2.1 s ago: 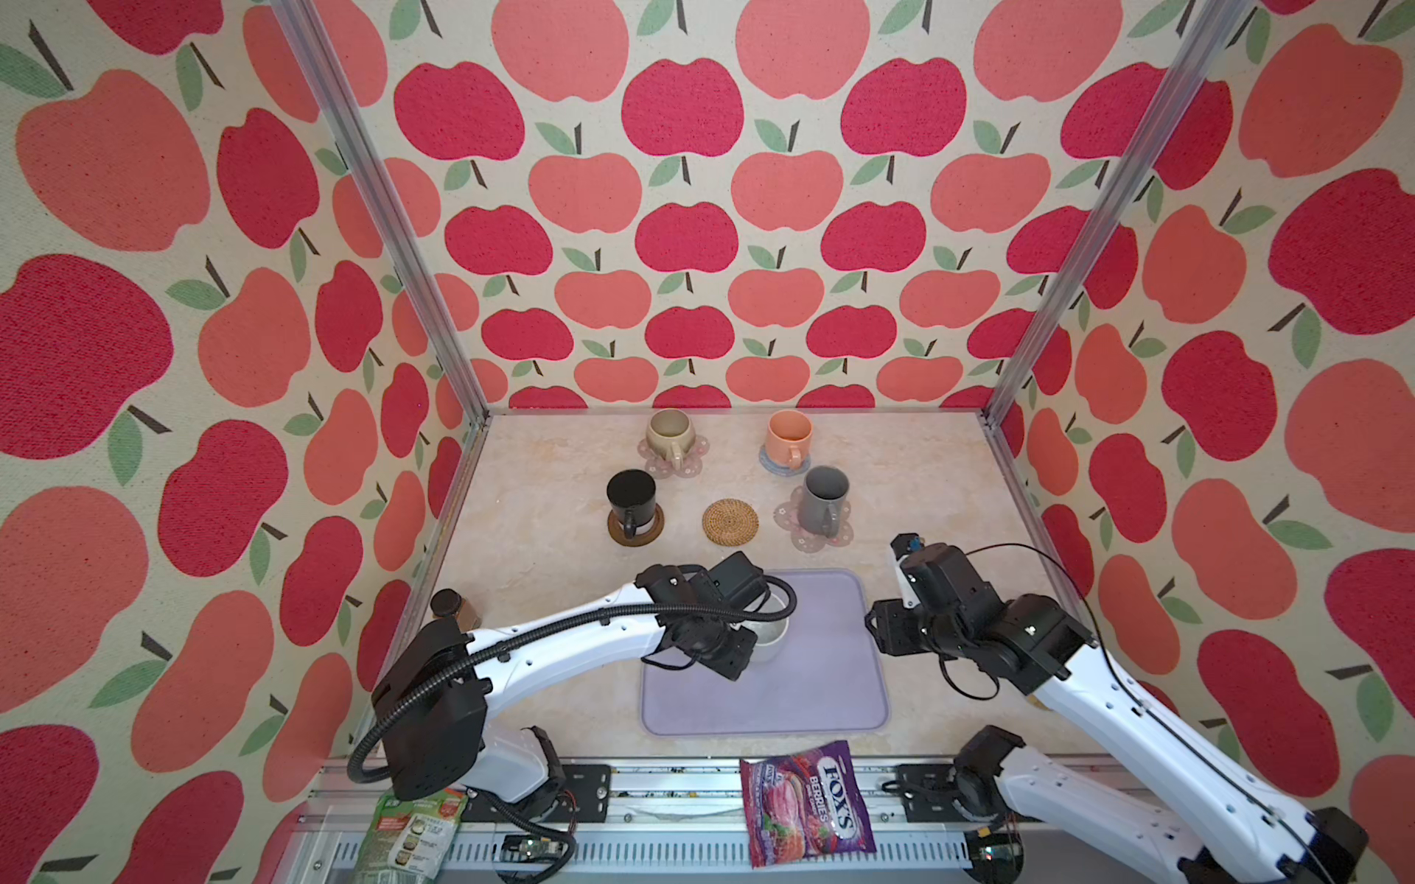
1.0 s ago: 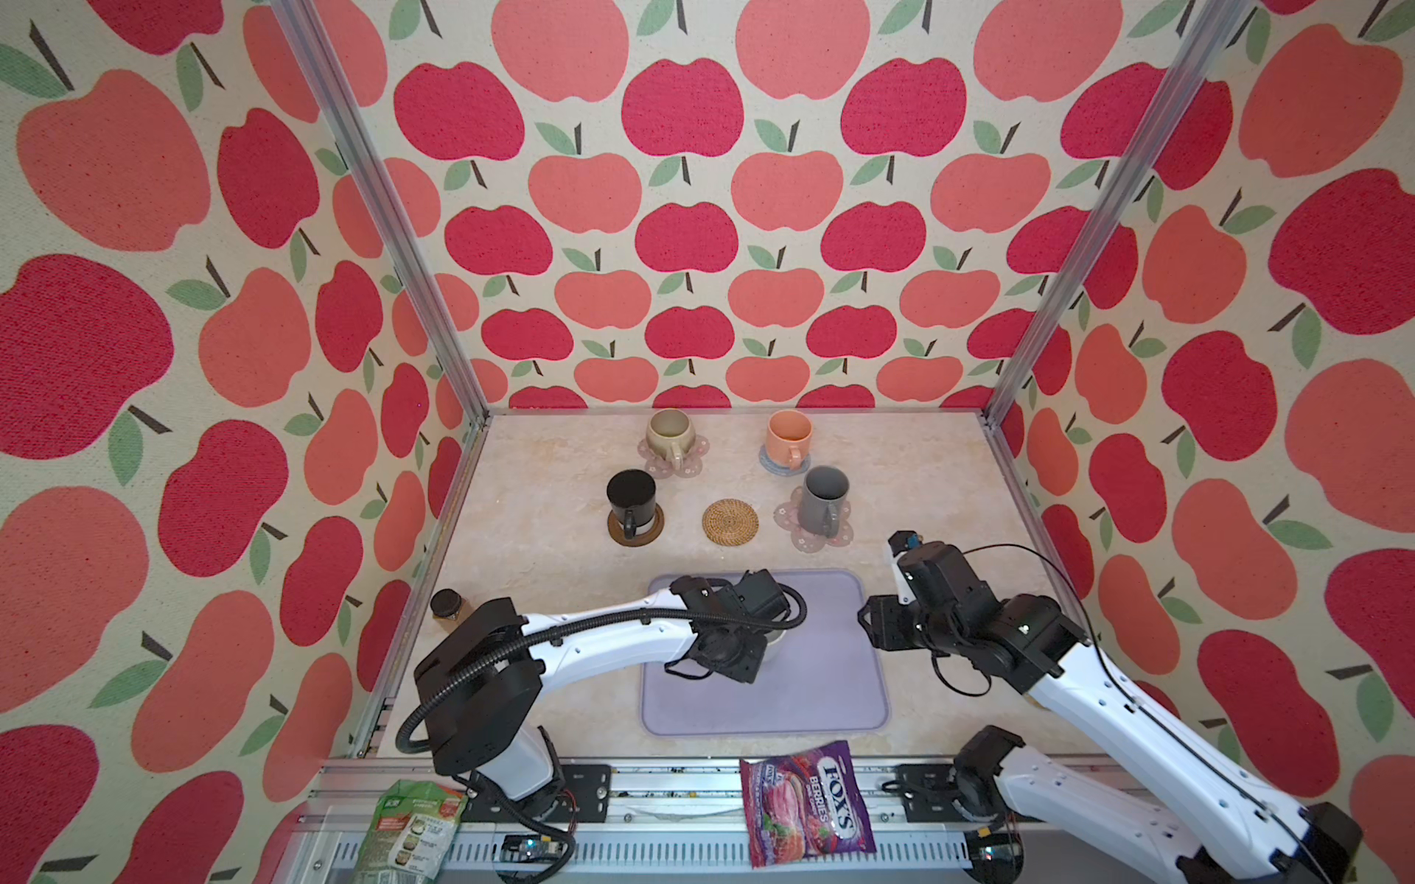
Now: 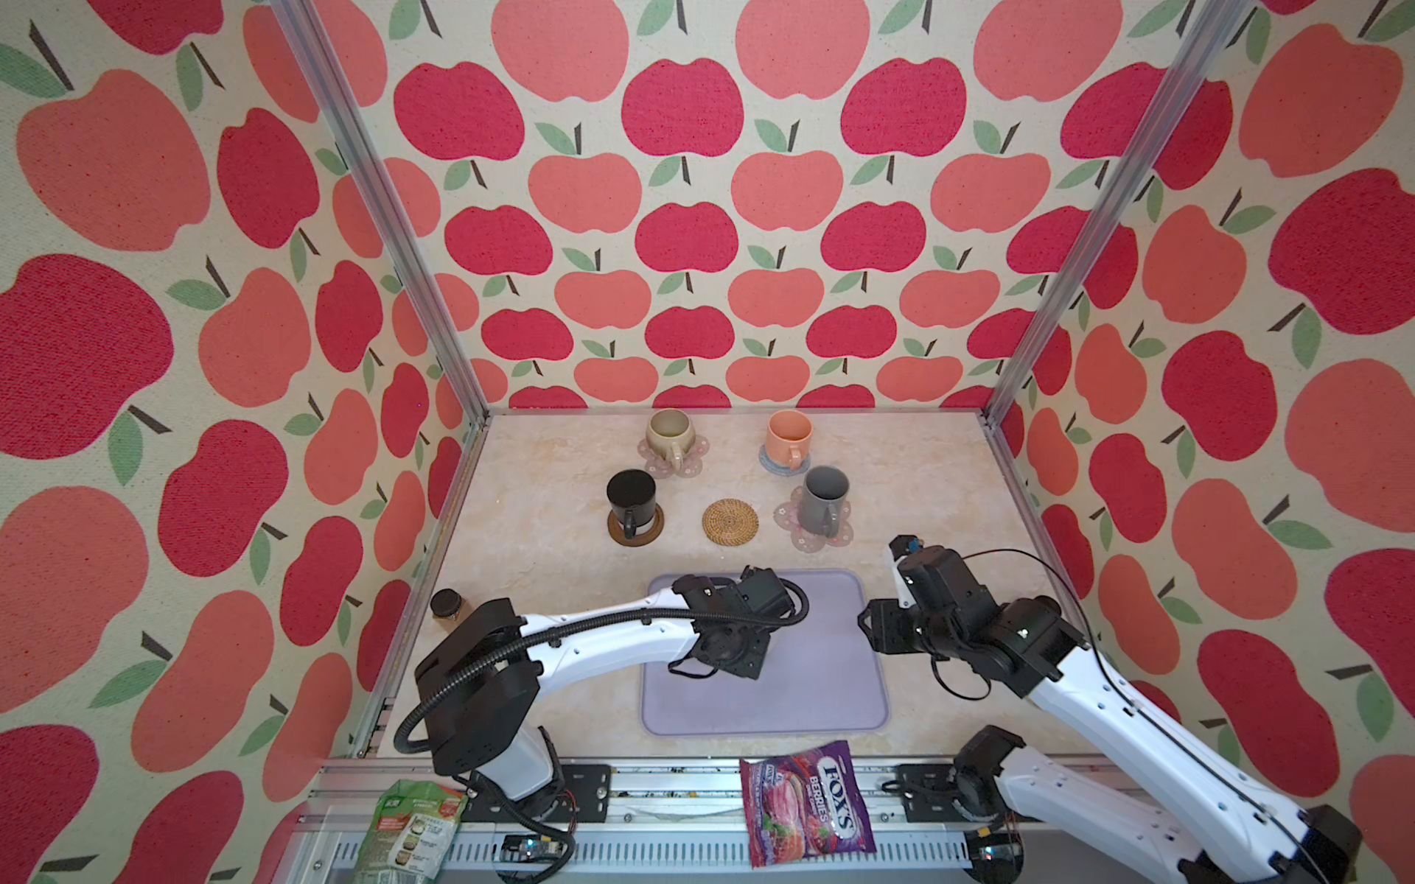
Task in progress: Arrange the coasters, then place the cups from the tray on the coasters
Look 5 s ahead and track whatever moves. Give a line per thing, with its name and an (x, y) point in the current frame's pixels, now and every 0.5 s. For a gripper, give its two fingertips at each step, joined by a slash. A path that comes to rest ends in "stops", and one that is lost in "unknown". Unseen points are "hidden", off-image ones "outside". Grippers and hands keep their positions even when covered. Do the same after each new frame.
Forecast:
left gripper: (750, 632)/(758, 636) (747, 621)/(756, 625) (739, 580)/(748, 584) (730, 541)/(738, 546) (720, 516)/(729, 520) (718, 507)/(727, 511) (723, 503)/(731, 507) stops

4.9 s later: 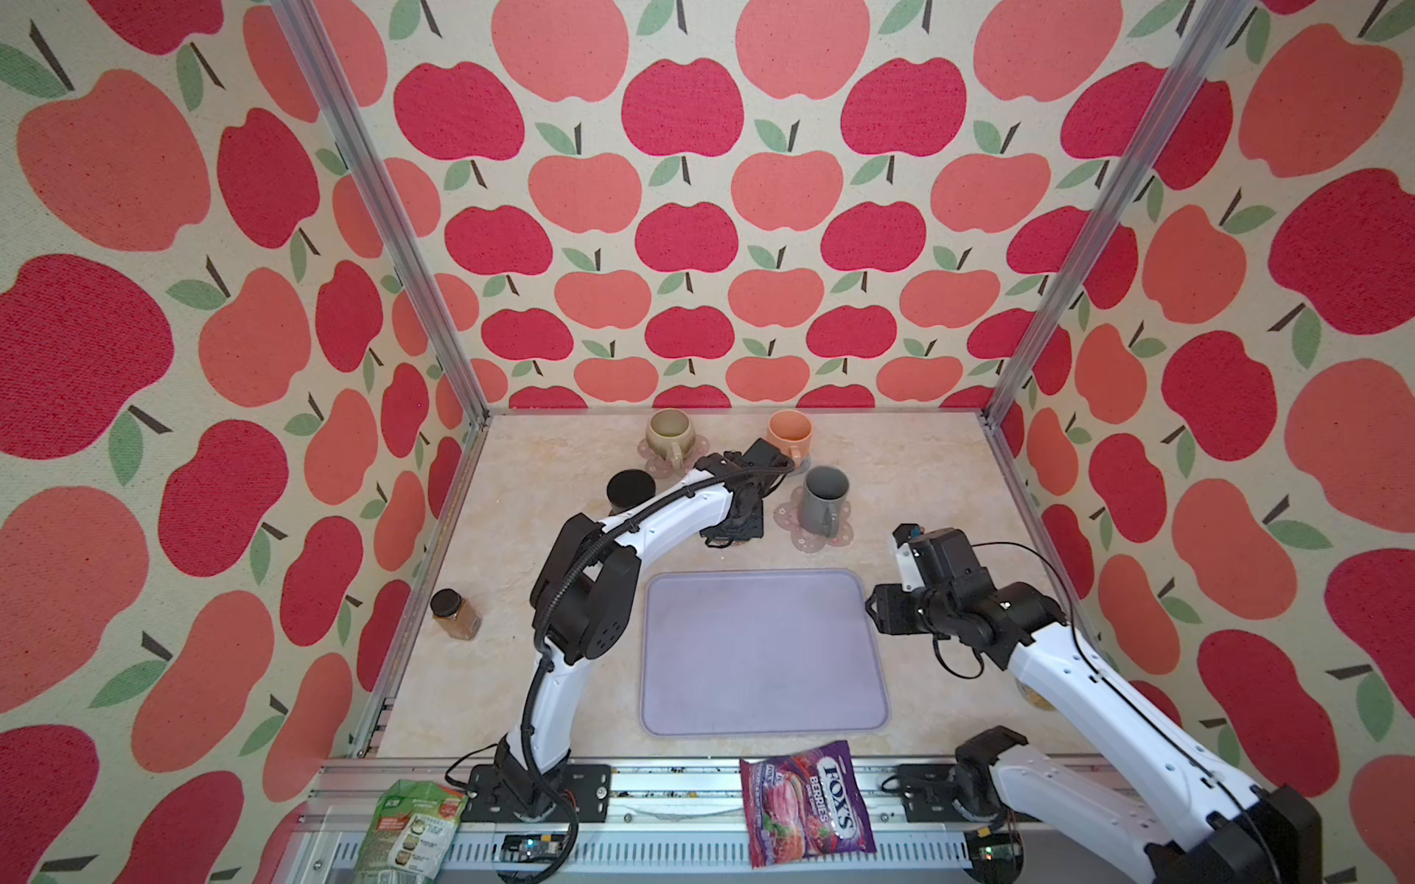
left gripper: (732, 504)/(741, 508) (731, 508)/(739, 512) (729, 511)/(738, 516) (727, 513)/(736, 518) (727, 515)/(736, 519) (717, 512)/(740, 523) (712, 511)/(741, 524) (706, 506)/(737, 519) (653, 508)/(687, 517) (577, 526)/(613, 532) (506, 553)/(545, 557)
right gripper: (869, 612)/(878, 597) (869, 613)/(878, 598) (869, 614)/(878, 599) (869, 614)/(878, 599) (869, 614)/(878, 599) (869, 614)/(878, 599) (869, 614)/(878, 599) (870, 613)/(878, 598) (879, 593)/(889, 578) (893, 571)/(906, 556) (914, 556)/(930, 542)

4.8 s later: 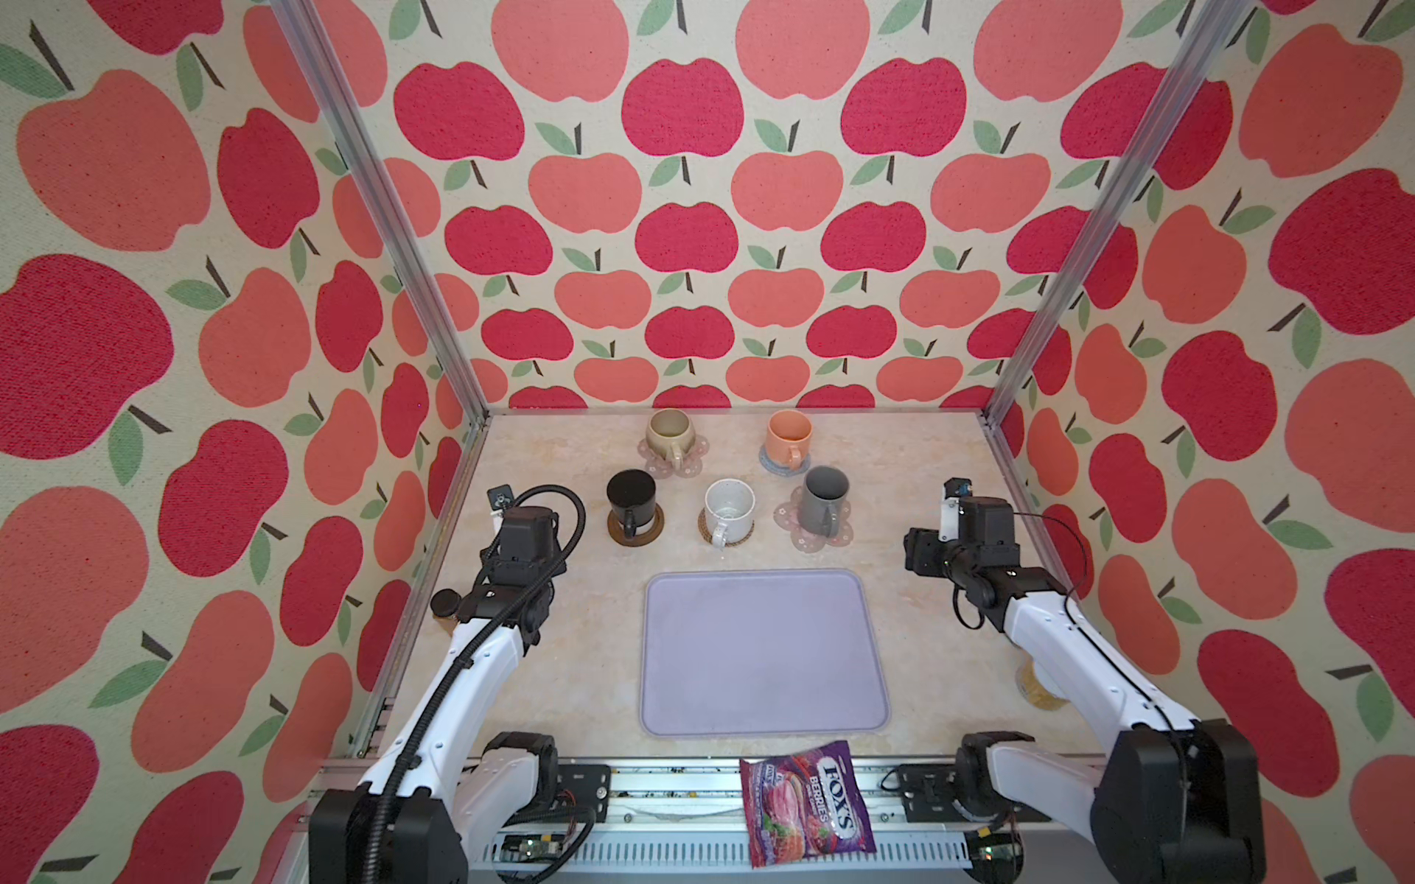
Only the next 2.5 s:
left gripper: (511, 552)/(548, 557) (500, 555)/(539, 557) (497, 547)/(550, 539) (502, 541)/(563, 529) stops
right gripper: (906, 555)/(922, 541) (924, 557)/(942, 544) (920, 537)/(958, 534) (911, 525)/(965, 528) stops

